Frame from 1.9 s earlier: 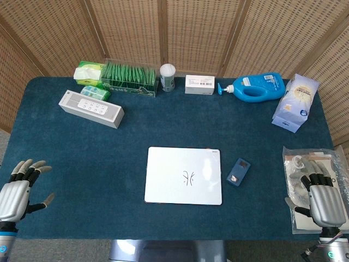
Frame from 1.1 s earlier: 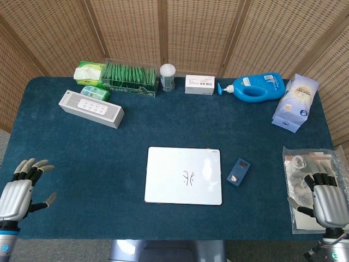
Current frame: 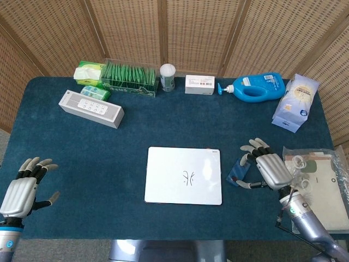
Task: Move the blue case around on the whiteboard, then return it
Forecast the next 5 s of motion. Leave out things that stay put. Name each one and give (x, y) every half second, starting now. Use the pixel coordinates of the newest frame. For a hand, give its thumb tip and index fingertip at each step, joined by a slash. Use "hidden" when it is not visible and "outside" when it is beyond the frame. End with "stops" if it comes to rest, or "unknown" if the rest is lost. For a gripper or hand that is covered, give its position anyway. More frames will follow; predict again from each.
left robot hand: (59, 192)/(58, 166) (59, 190)/(58, 163) (61, 189)/(61, 162) (62, 189)/(62, 162) stops
right robot hand: (237, 181)/(242, 164) (239, 180)/(230, 160) (232, 181)/(220, 162) (237, 181)/(224, 163) (241, 180)/(227, 165) (243, 180)/(228, 165) (244, 180)/(230, 166) (245, 179)/(230, 166) (247, 179)/(232, 165) (248, 179)/(235, 168) (244, 177)/(234, 164)

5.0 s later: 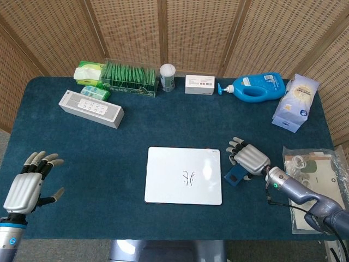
blue case: (239, 172) (225, 171) (202, 176) (188, 176) (186, 179) (198, 177) (196, 173) (196, 174) (202, 171) (201, 170) (196, 172)
whiteboard: (183, 175) (183, 175) (183, 175) (183, 175) (183, 175) (191, 175) stops
right robot hand: (244, 177)/(234, 164) (228, 179)/(222, 162) (207, 183)/(199, 167) (193, 182)/(185, 166) (191, 185)/(183, 170) (204, 182)/(196, 168) (203, 178)/(194, 164) (202, 179)/(194, 165) (207, 177)/(200, 162) (206, 176)/(200, 161) (201, 178)/(195, 164)

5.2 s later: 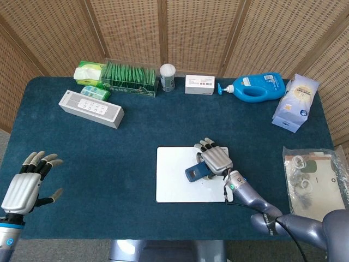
blue case: (200, 171) (219, 165) (202, 174) (205, 174) (216, 172) (206, 177) (203, 181) (208, 176) (208, 171) (200, 169) (206, 168)
right robot hand: (204, 177)/(198, 162) (223, 171)/(218, 156) (206, 180)/(201, 165) (210, 180)/(205, 165) (221, 179)/(216, 164) (211, 183)/(205, 168) (207, 187)/(202, 172) (213, 182)/(208, 167) (212, 178)/(207, 162) (205, 175)/(200, 161) (211, 174)/(206, 159)

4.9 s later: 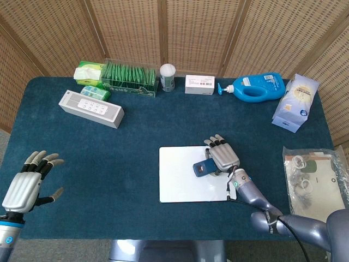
blue case: (207, 167) (204, 170) (202, 172) (215, 169) (229, 165) (239, 167) (248, 167) (244, 166) stops
left robot hand: (62, 188)/(64, 161) (62, 189)/(63, 162) (60, 189)/(61, 162) (65, 189)/(66, 162) (68, 189)/(69, 162) (67, 190)/(68, 163) (64, 192)/(65, 165) (62, 192)/(62, 165) (55, 191)/(54, 164) (48, 192)/(45, 165) (39, 196)/(37, 171)
right robot hand: (212, 173)/(207, 158) (208, 176)/(204, 161) (206, 179)/(201, 164) (219, 176)/(215, 160) (233, 172)/(230, 156) (242, 175)/(240, 158) (252, 174)/(249, 158) (251, 172)/(245, 146) (250, 165)/(247, 136) (273, 177)/(275, 148) (302, 200)/(304, 174)

